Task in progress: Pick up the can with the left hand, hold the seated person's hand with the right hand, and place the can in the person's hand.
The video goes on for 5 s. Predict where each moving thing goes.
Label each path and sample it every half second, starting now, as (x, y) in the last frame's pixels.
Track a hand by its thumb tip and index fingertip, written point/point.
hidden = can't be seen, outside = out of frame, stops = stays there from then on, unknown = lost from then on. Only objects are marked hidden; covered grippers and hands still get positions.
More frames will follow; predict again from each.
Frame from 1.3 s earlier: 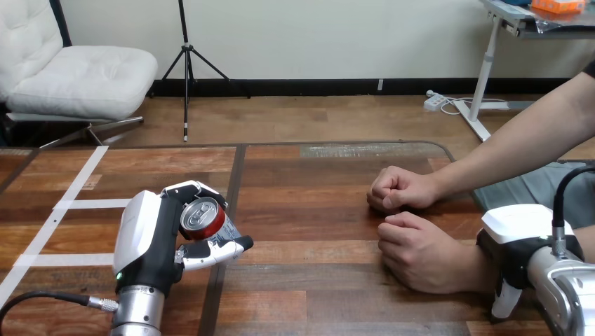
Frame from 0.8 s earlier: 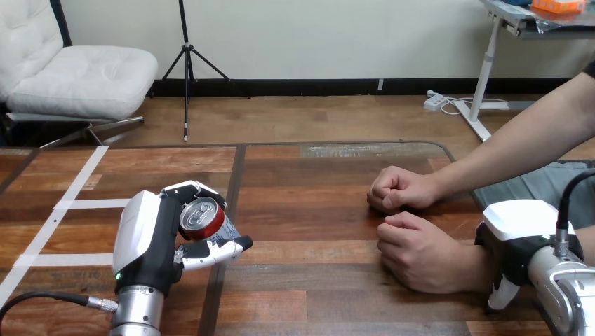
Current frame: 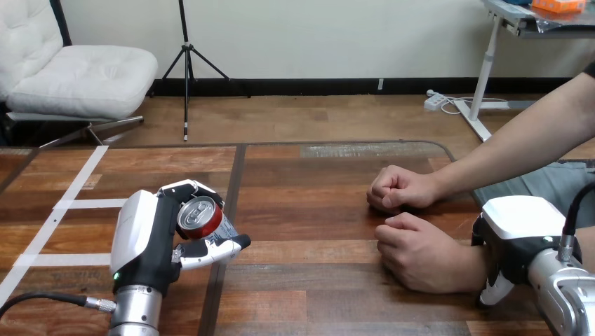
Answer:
red and silver can: (209, 226) (207, 224) (205, 224) (206, 224) (206, 224) (210, 225) (219, 227) (244, 217) (273, 203) (297, 197) (313, 202)
left robot hand: (248, 240)/(223, 203) (246, 239)/(220, 202) (244, 239)/(219, 202) (245, 239)/(220, 202) (245, 239)/(220, 203) (249, 242)/(224, 205) (259, 244)/(235, 205) (284, 237)/(262, 195) (312, 228)/(292, 183) (335, 225)/(318, 177) (350, 232)/(336, 181)
right robot hand: (483, 303)/(475, 243) (483, 300)/(475, 241) (481, 297)/(474, 240) (476, 291)/(470, 235) (469, 281)/(465, 226) (461, 273)/(460, 215) (460, 271)/(458, 211) (459, 272)/(455, 210) (457, 272)/(451, 209) (455, 273)/(448, 209) (453, 272)/(445, 208)
human hand on the right: (386, 220)/(379, 236) (386, 219)/(379, 235) (384, 218)/(375, 234) (377, 211)/(355, 228) (367, 197)/(333, 224) (356, 187)/(319, 225) (350, 186)/(314, 229) (345, 188)/(308, 239) (338, 191)/(302, 250) (336, 194)/(298, 257) (340, 196)/(296, 257)

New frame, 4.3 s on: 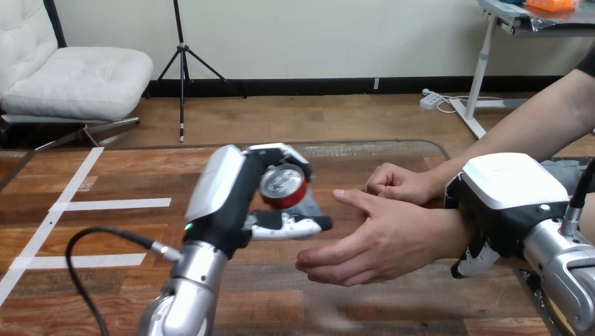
red and silver can: (290, 195) (307, 200) (323, 206) (334, 210) (336, 212) (334, 212) (334, 212) (333, 213) (333, 215) (333, 219) (334, 228)
left robot hand: (329, 223)/(311, 175) (344, 229)/(328, 180) (359, 236)/(346, 184) (370, 240)/(359, 187) (372, 242)/(361, 189) (371, 241)/(360, 189) (370, 241)/(359, 189) (369, 242)/(359, 189) (367, 243)/(360, 188) (366, 246)/(360, 184) (367, 258)/(358, 167)
right robot hand: (456, 273)/(449, 209) (453, 272)/(446, 208) (451, 271)/(443, 207) (449, 272)/(441, 207) (447, 273)/(438, 208) (444, 271)/(436, 207) (443, 272)/(433, 206) (439, 274)/(427, 206) (436, 276)/(421, 206) (433, 279)/(414, 204) (434, 283)/(404, 195)
human hand on the right: (335, 193)/(298, 257) (339, 195)/(297, 257) (343, 197)/(296, 256) (346, 200)/(301, 254) (349, 202)/(314, 249) (349, 202)/(316, 249) (348, 203)/(315, 249) (348, 204)/(315, 250) (347, 206)/(315, 251) (346, 208)/(316, 254) (344, 215)/(318, 262)

